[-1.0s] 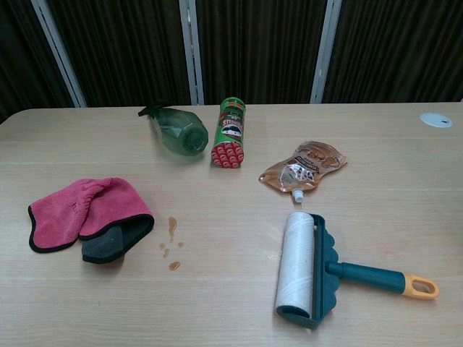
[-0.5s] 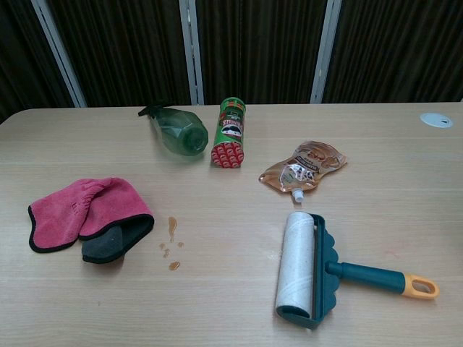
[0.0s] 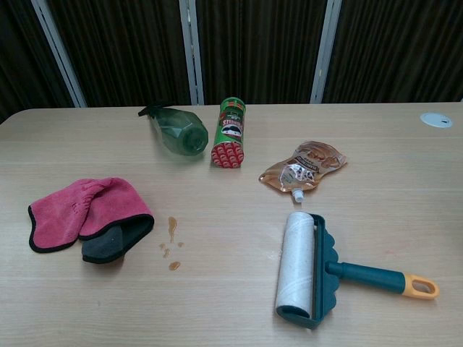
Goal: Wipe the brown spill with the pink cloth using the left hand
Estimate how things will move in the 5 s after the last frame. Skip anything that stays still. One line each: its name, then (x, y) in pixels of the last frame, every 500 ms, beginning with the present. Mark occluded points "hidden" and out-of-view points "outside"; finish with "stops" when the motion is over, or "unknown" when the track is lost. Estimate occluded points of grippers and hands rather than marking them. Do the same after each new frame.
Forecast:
pink cloth: (92, 217) (92, 217) (92, 217) (92, 217) (94, 218) (111, 197) (170, 198) (192, 241) (152, 238) (96, 202) (143, 215)
robot's left hand: outside outside (42, 187) (76, 197) (73, 202) (88, 179) (150, 176) (167, 229) (118, 219) (48, 177) (122, 201)

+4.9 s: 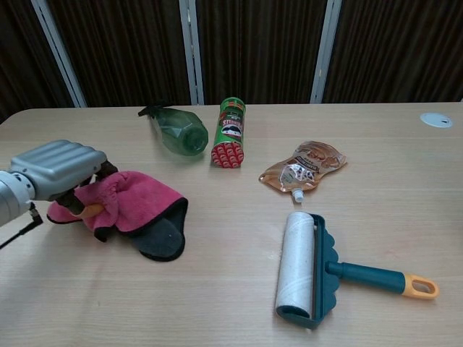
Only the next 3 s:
pink cloth: (127, 211) (211, 232) (159, 194) (104, 177) (122, 180) (71, 149) (70, 196)
robot's left hand: (102, 194) (184, 207) (133, 173) (65, 155) (114, 166) (39, 130) (46, 133)

